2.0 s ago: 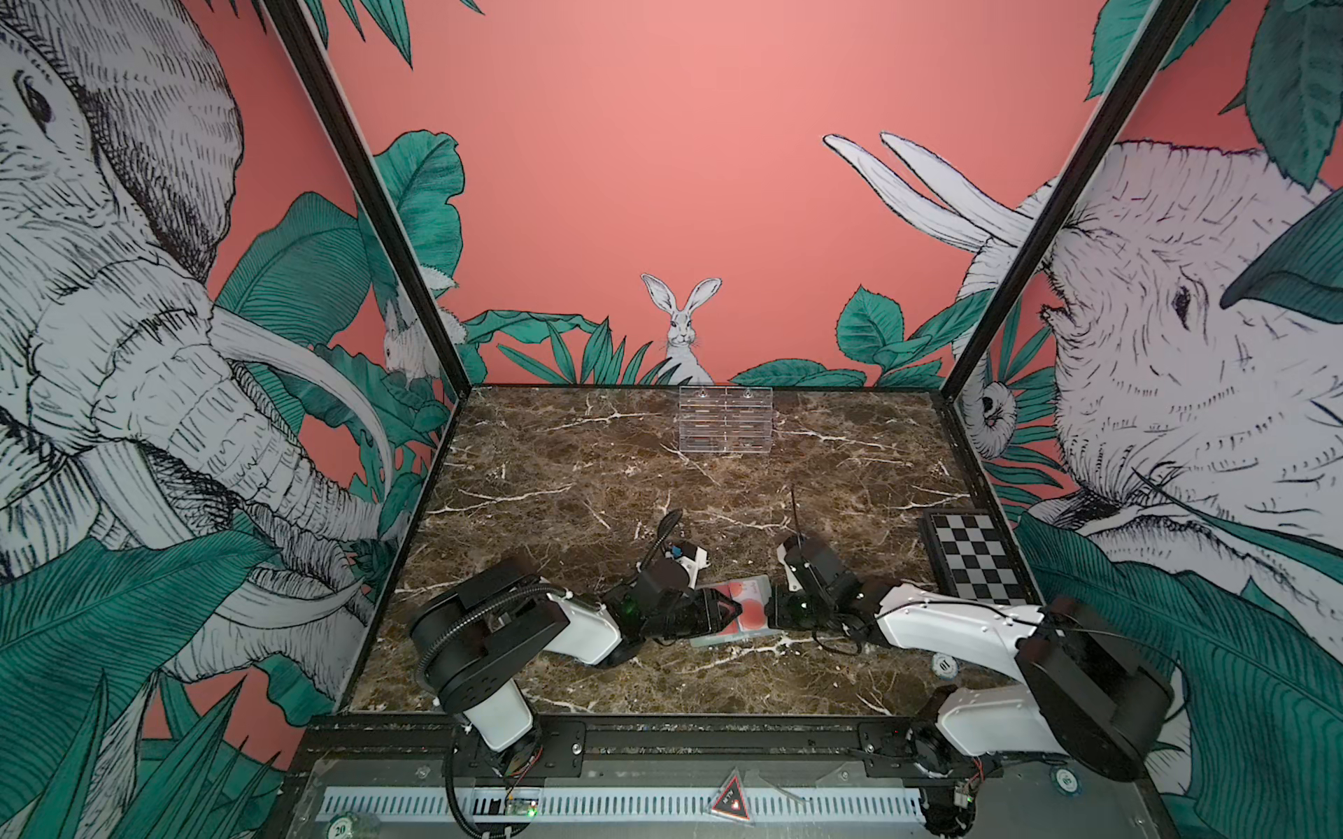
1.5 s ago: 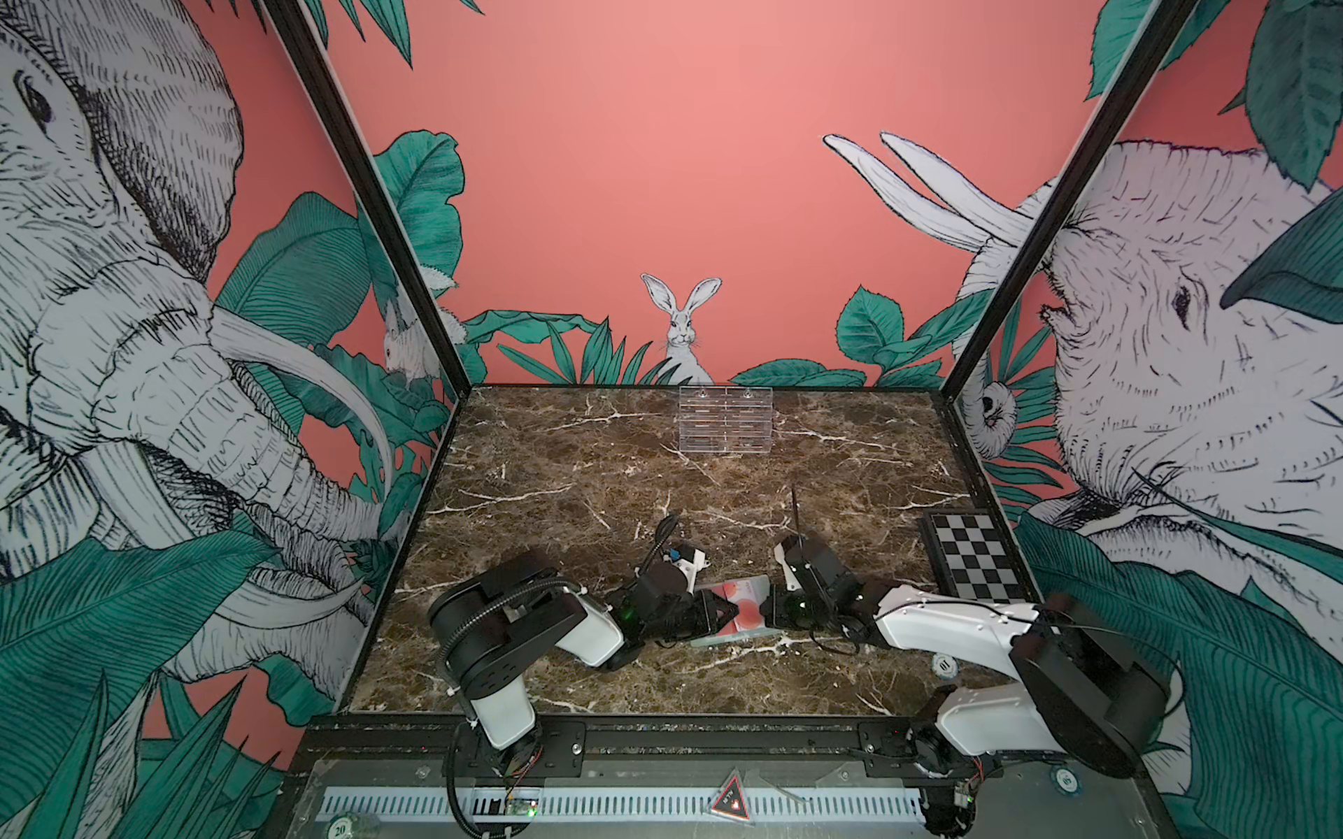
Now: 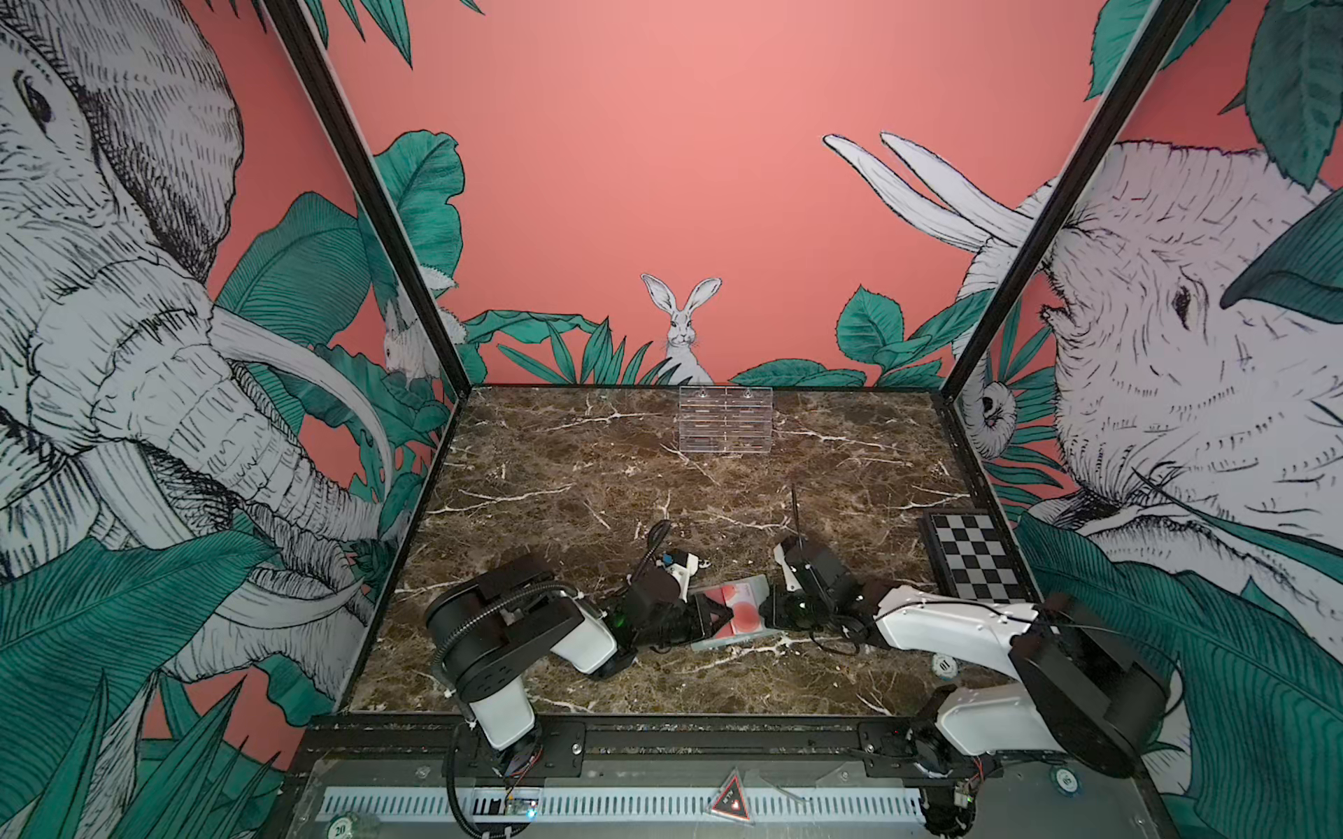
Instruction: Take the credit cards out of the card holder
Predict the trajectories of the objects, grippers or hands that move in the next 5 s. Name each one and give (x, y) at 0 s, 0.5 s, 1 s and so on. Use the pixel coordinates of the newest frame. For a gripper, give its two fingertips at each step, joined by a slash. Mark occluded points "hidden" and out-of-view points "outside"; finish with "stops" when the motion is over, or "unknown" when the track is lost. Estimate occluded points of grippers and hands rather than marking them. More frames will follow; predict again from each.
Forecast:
red and white credit card: (739, 608) (737, 608) (734, 608) (732, 608) (731, 610) (730, 610) (729, 610) (728, 610) (720, 608) (715, 602) (718, 589)
robot's right gripper: (760, 611)/(760, 611) (760, 611)/(760, 611) (760, 611)/(760, 611) (759, 611)/(760, 611) (759, 611)/(759, 611) (759, 611)/(759, 611) (759, 612)/(759, 612) (758, 612)/(759, 612) (758, 612)/(759, 612) (762, 615)/(763, 616) (764, 597)/(787, 599)

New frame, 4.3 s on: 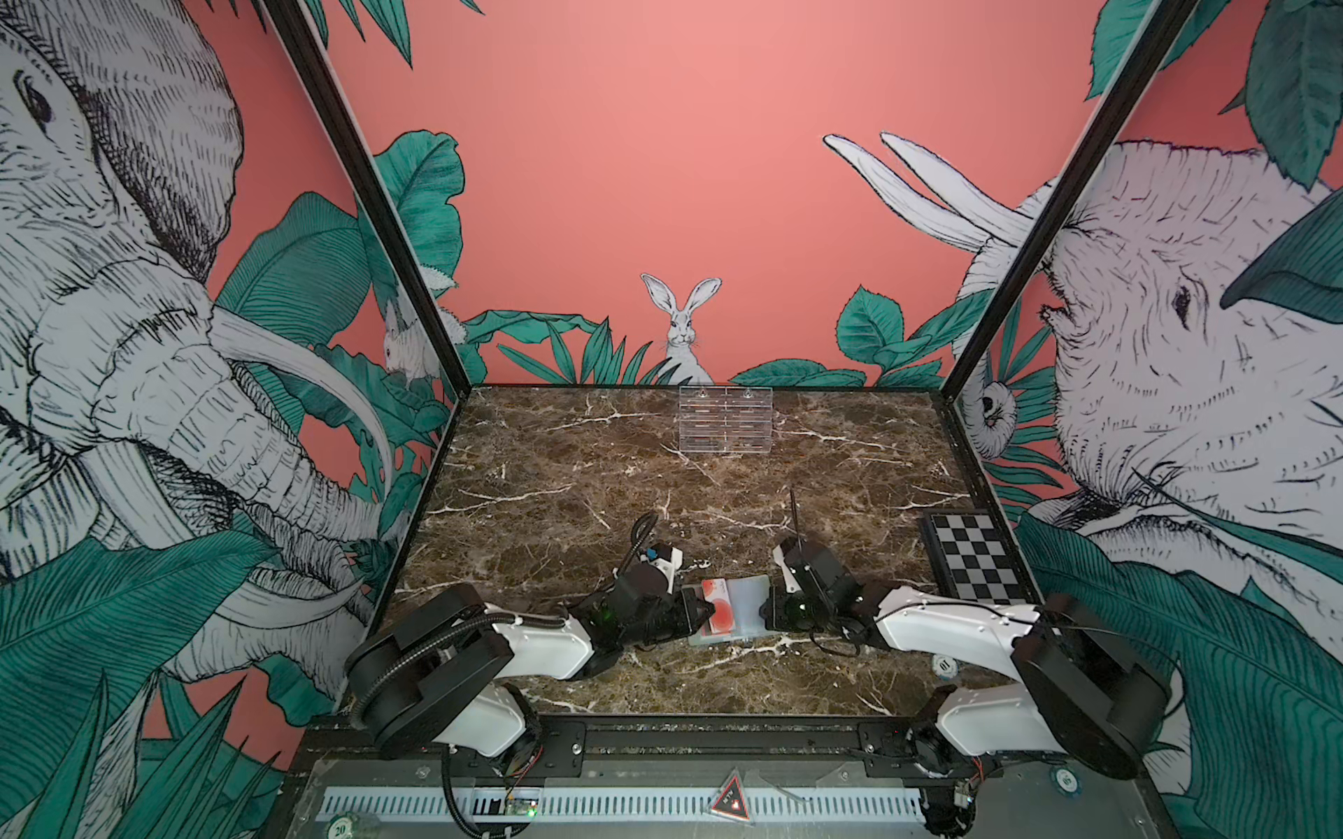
red and white credit card: (716, 606) (714, 596) (730, 570) (758, 516) (768, 509) (775, 507) (783, 512) (787, 533) (788, 540) (787, 539) (785, 528)
robot's left gripper: (713, 608)/(713, 608) (711, 600)/(711, 600) (725, 576)/(725, 576) (755, 523)/(755, 523) (766, 515)/(766, 515) (768, 512)/(768, 512) (759, 521)/(768, 504) (703, 487)/(737, 480) (675, 497)/(713, 494) (669, 475)/(707, 472) (662, 433)/(696, 432)
robot's right gripper: (759, 613)/(760, 613) (769, 613)/(772, 613) (776, 565)/(809, 569) (776, 528)/(798, 538) (780, 518)/(786, 524) (782, 513)/(784, 516) (791, 520)/(791, 521) (797, 541)/(797, 541) (797, 548)/(798, 548) (798, 546)/(798, 546) (796, 532)/(796, 532)

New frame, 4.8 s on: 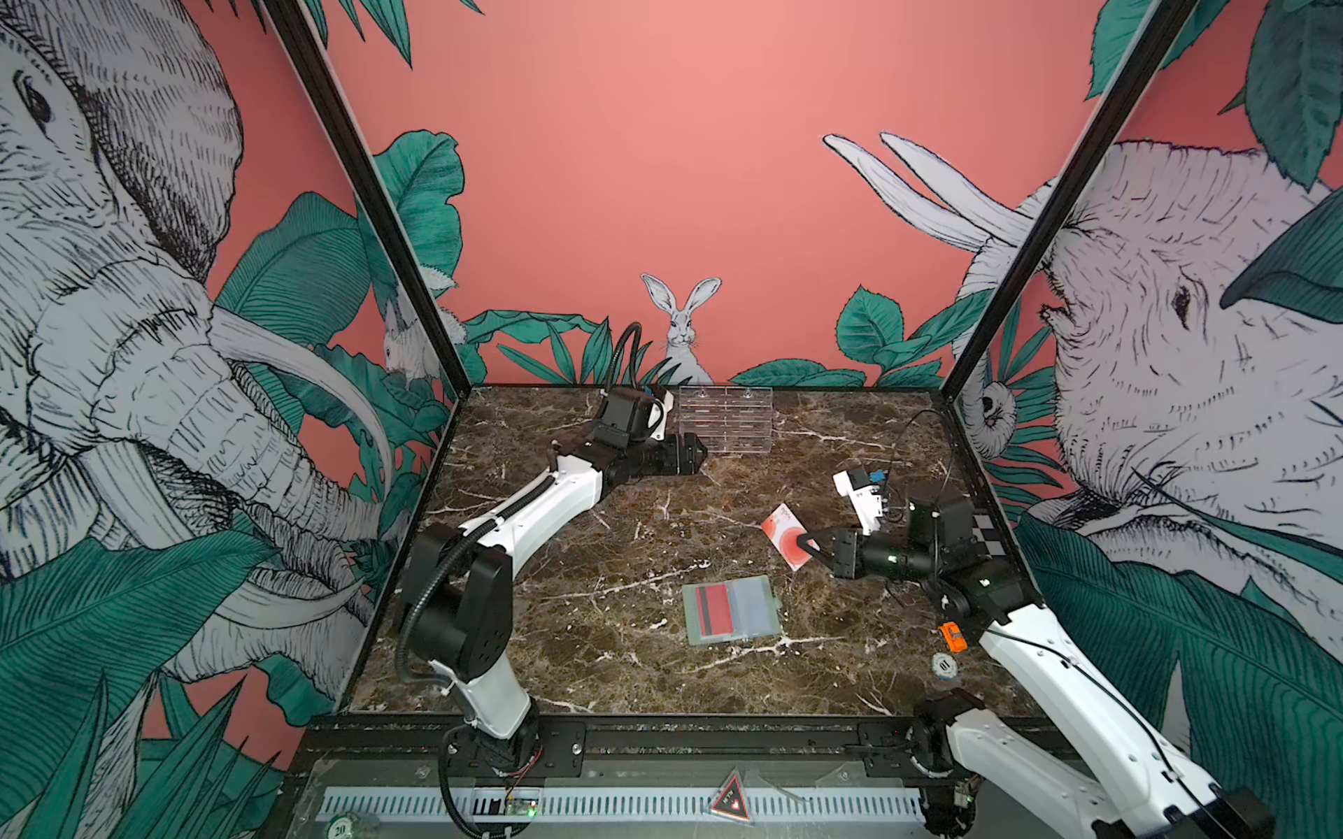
red and white credit card: (787, 537) (782, 518) (778, 503) (776, 501) (774, 501) (773, 500) (774, 501) stops
robot's left gripper: (667, 453)/(705, 452) (659, 423)/(690, 420) (665, 407)/(692, 405) (671, 395)/(692, 394) (670, 399)/(690, 398) (676, 399)/(688, 399) (679, 402)/(684, 402) (675, 401)/(685, 401) (671, 387)/(697, 388) stops
robot's right gripper: (797, 541)/(798, 541) (791, 519)/(791, 519) (784, 507)/(784, 507) stops

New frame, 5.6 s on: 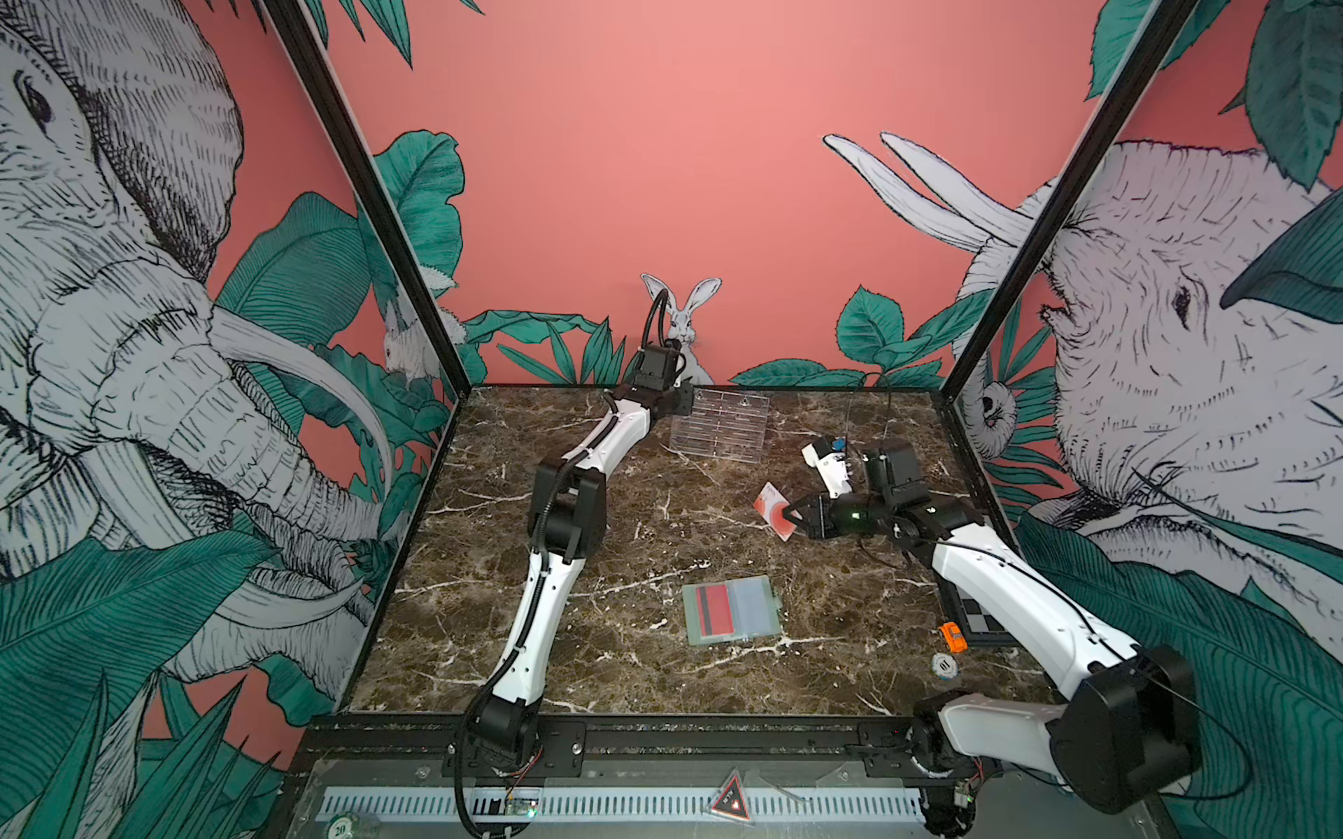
red and white credit card: (776, 510) (779, 510) (779, 518) (776, 531) (768, 540) (761, 538) (761, 534) (761, 520) (755, 508) (737, 482) (745, 466)
clear acrylic card organizer: (720, 426) (716, 443) (695, 459) (705, 491) (703, 500) stops
robot's left gripper: (681, 393)/(688, 394) (674, 409)/(681, 409) (643, 431)/(650, 431) (652, 467)/(659, 466) (649, 477)/(656, 476) (650, 476)/(659, 475) (643, 478)/(673, 473) (646, 443)/(684, 435) (593, 444)/(645, 447) (546, 476)/(606, 497) (554, 502)/(611, 530)
robot's right gripper: (783, 513)/(783, 513) (786, 512)/(786, 512) (786, 521)/(787, 521) (785, 534)/(785, 534) (775, 544)/(775, 544) (768, 543)/(768, 543) (768, 540)/(768, 540) (773, 516)/(774, 516) (766, 512)/(766, 511) (749, 483)/(750, 483) (752, 464)/(752, 463)

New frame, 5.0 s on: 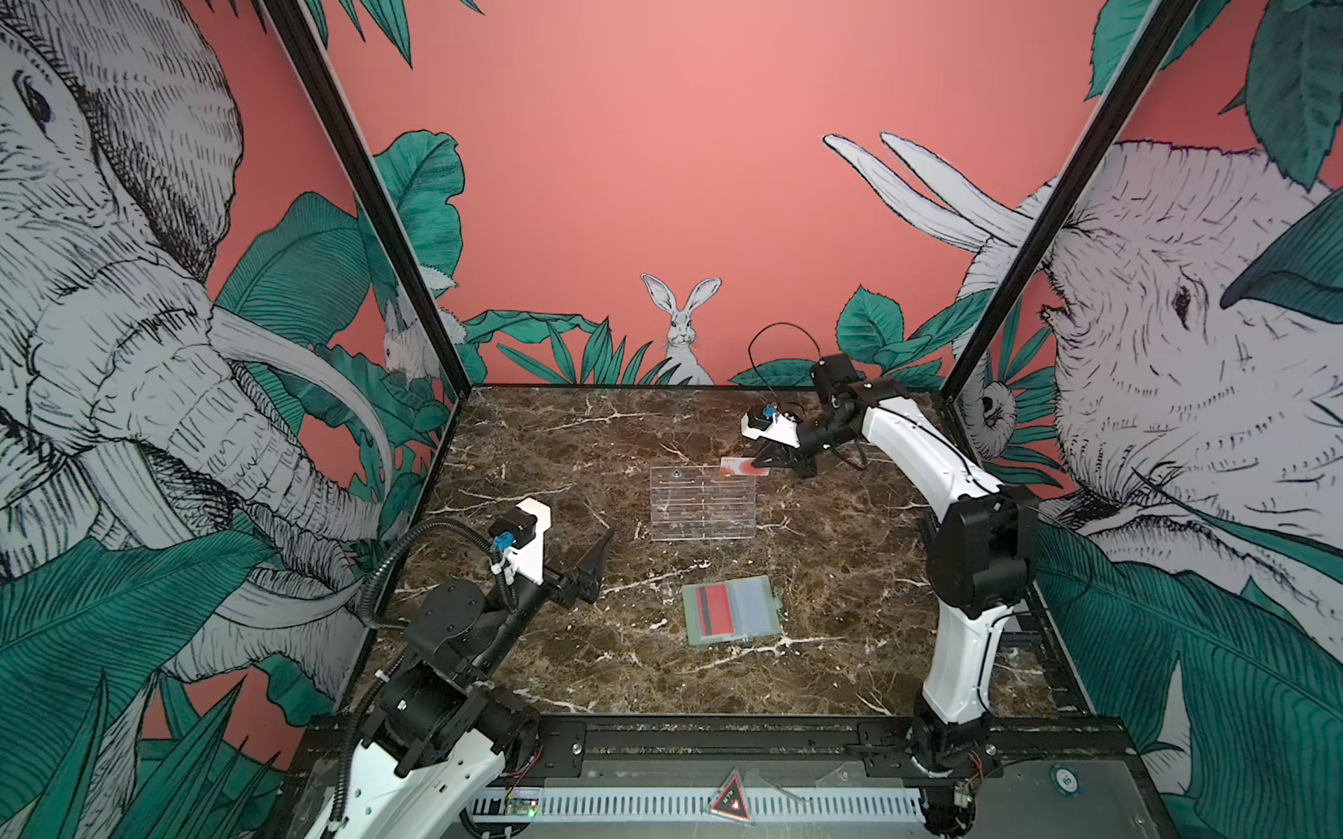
robot's left gripper: (554, 502)/(611, 530) (552, 503)/(610, 531) (553, 504)/(611, 531) (553, 504)/(610, 531) (553, 504)/(611, 531) (555, 504)/(612, 531) (575, 505)/(628, 533) (603, 522)/(649, 541) (616, 544)/(656, 548) (624, 572)/(660, 564) (636, 600)/(665, 584)
robot's right gripper: (752, 464)/(752, 463) (742, 454)/(742, 453) (741, 458)/(741, 458) (739, 461)/(739, 461) (736, 466)/(736, 466) (735, 469)/(734, 460) (743, 455)/(745, 412) (776, 440)/(807, 397) (837, 433)/(884, 419) (861, 470)/(902, 473) (822, 521)/(851, 529)

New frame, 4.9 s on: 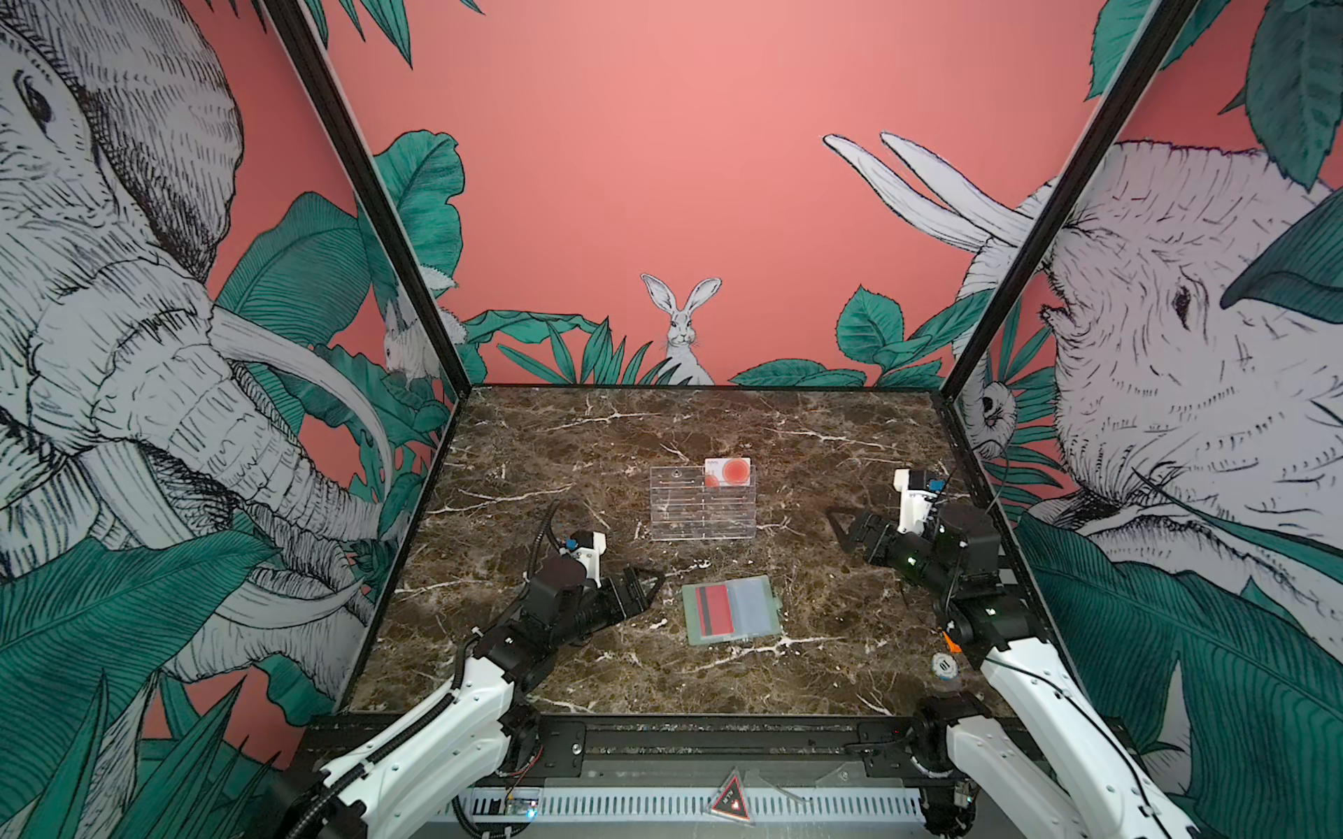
robot's left gripper: (633, 594)/(664, 578) (654, 612)/(679, 596) (668, 620)/(691, 607) (675, 617)/(694, 606) (686, 618)/(701, 609) (692, 615)/(702, 609) (697, 608)/(698, 608) stops
robot's right gripper: (828, 510)/(859, 518) (778, 565)/(806, 569) (754, 573)/(779, 575) (737, 590)/(756, 591) (745, 596)/(757, 597) (756, 605)/(765, 607) (759, 606)/(768, 607) (742, 591)/(776, 591) (710, 610)/(749, 602) (701, 615)/(739, 607) (699, 618)/(737, 610)

